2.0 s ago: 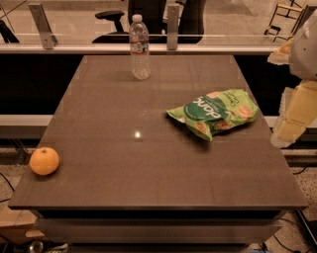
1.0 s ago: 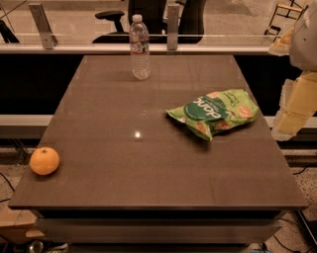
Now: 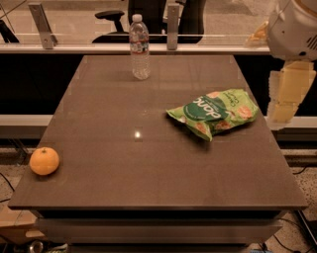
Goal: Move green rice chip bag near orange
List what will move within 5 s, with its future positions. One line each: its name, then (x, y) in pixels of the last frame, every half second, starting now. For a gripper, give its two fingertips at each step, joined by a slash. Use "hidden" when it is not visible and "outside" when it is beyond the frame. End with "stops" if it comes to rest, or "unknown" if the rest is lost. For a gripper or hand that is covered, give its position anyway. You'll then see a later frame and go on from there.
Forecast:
robot gripper: (245, 45)/(274, 127) (235, 49)/(270, 127) (231, 52)/(265, 127) (226, 55)/(260, 125) (220, 61)/(256, 125) (217, 67)/(254, 127) (220, 74)/(257, 132) (220, 78)/(255, 135) (214, 81)/(252, 136) (205, 85)/(248, 136) (203, 93)/(240, 134)

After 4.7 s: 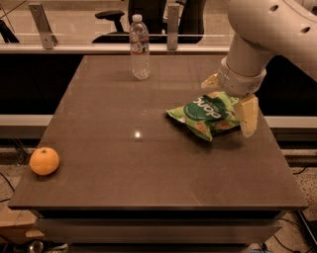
green rice chip bag: (216, 112) (217, 115) (220, 121) (223, 124) (224, 119) (227, 106) (226, 95) (220, 89) (210, 87) (201, 86) (186, 86)
robot gripper: (202, 86)/(247, 136) (203, 96)/(237, 134) (210, 106)/(234, 135) (216, 111)/(234, 134) (220, 108)/(233, 125) (224, 95)/(236, 112) (223, 84)/(235, 102) (217, 75)/(231, 95) (207, 72)/(222, 94) (198, 70)/(216, 92) (187, 70)/(206, 93)

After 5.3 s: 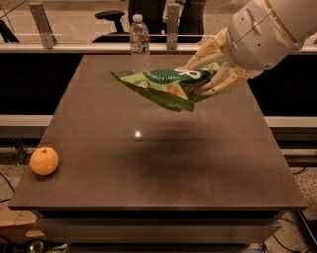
green rice chip bag: (175, 87) (158, 93) (143, 98) (135, 98) (133, 96) (129, 100) (125, 103) (117, 114) (104, 124) (98, 129) (93, 134)
robot gripper: (180, 71)/(198, 94) (168, 78)/(183, 101) (156, 83)/(171, 106) (149, 83)/(164, 107) (147, 82)/(162, 105) (143, 85)/(158, 108) (139, 89)/(154, 111) (130, 99)/(144, 120) (116, 109)/(130, 129) (111, 114)/(125, 133) (106, 118)/(120, 138)

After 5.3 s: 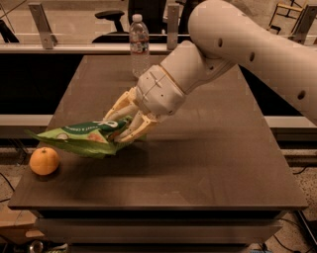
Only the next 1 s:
green rice chip bag: (89, 138) (94, 151) (99, 164)
robot gripper: (102, 122)/(117, 141) (101, 123)/(120, 147) (101, 125)/(122, 153)

